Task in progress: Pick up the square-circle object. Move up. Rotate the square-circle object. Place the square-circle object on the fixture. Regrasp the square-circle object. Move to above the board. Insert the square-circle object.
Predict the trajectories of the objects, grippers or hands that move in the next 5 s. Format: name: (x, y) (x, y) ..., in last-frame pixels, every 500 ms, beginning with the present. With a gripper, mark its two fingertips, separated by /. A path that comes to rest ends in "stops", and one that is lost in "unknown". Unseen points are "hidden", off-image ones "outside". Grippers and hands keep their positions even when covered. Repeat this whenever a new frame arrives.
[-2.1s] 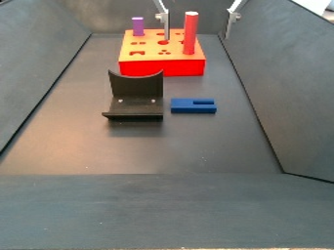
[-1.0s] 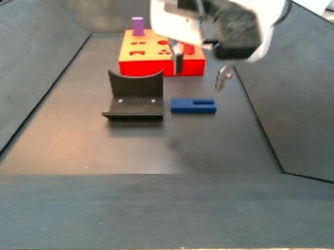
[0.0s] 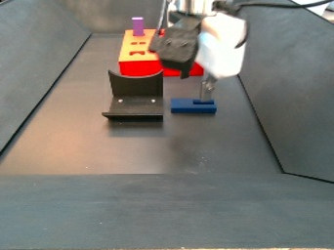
blue two-pronged square-circle object: (193, 105) (193, 105) (193, 105) (193, 106) (193, 106) (193, 105) (193, 101) (198, 91) (210, 85) (215, 79) (214, 81)
gripper: (185, 78)/(204, 97) (188, 80)/(200, 99) (187, 90)/(196, 111) (188, 97)/(195, 118) (190, 102)/(194, 112) (189, 100)/(193, 109) (191, 100)/(195, 109) (191, 85)/(195, 94) (208, 78)/(214, 89) (212, 75)/(213, 86) (216, 76)/(210, 86)

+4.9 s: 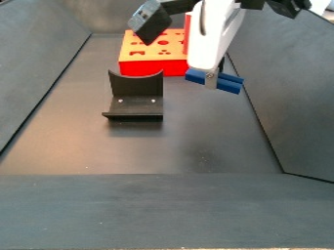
blue two-pronged square-circle object: (214, 81) (214, 80) (215, 80) (216, 79) (215, 85) (212, 102) (209, 114) (208, 117) stops
gripper: (215, 76)/(211, 86) (218, 77)/(207, 85) (221, 78)/(205, 83) (222, 80)/(203, 82) (222, 87)/(203, 88) (218, 104)/(201, 105) (216, 115)/(199, 116) (227, 107)/(188, 109) (232, 88)/(190, 90) (234, 76)/(193, 83) (228, 76)/(197, 90)

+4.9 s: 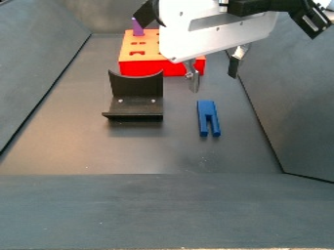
gripper: (229, 77)/(196, 89) (223, 74)/(202, 93) (216, 73)/(210, 95) (209, 72)/(218, 95) (202, 73)/(226, 94) (197, 75)/(231, 92) (193, 78)/(235, 88) (192, 82)/(235, 84) (192, 89)/(234, 88) (191, 104)/(230, 104) (190, 116)/(227, 116)

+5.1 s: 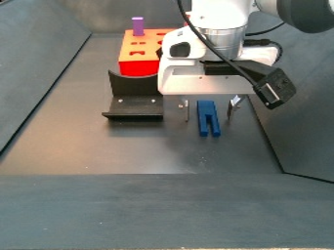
blue two-pronged square-circle object: (208, 117) (208, 117) (208, 117) (208, 117) (208, 117) (208, 117) (208, 117) (208, 117) (210, 111) (212, 94) (216, 73)
gripper: (189, 117)/(226, 117) (189, 118)/(226, 117) (189, 118)/(226, 117) (189, 118)/(226, 117) (189, 118)/(226, 117) (189, 118)/(226, 117) (189, 118)/(226, 117) (189, 118)/(226, 117) (199, 113)/(216, 112) (201, 96)/(219, 96) (203, 75)/(223, 75)

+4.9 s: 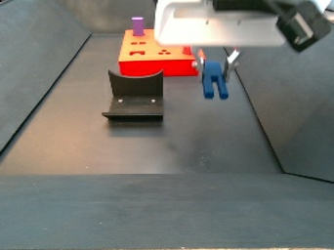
blue two-pronged square-circle object: (214, 79) (221, 52) (208, 23) (188, 11) (169, 1) (151, 16) (139, 22) (135, 23) (136, 46) (136, 76) (136, 88)
gripper: (203, 78)/(222, 79) (207, 53)/(229, 53) (195, 23)/(216, 24) (176, 7)/(197, 7) outside (143, 20)/(163, 21) (128, 23)/(148, 25) (124, 22)/(144, 23) (126, 44)/(145, 44) (126, 74)/(143, 74) (116, 86)/(153, 85)

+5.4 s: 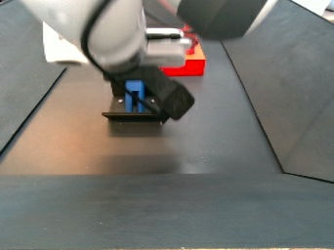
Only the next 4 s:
gripper: (112, 68)/(151, 68) (107, 41)/(150, 41) (109, 8)/(152, 6) (109, 9)/(152, 5) (109, 11)/(153, 6) (109, 11)/(154, 7) (109, 8)/(155, 6) (108, 6)/(155, 4) (113, 27)/(158, 23)

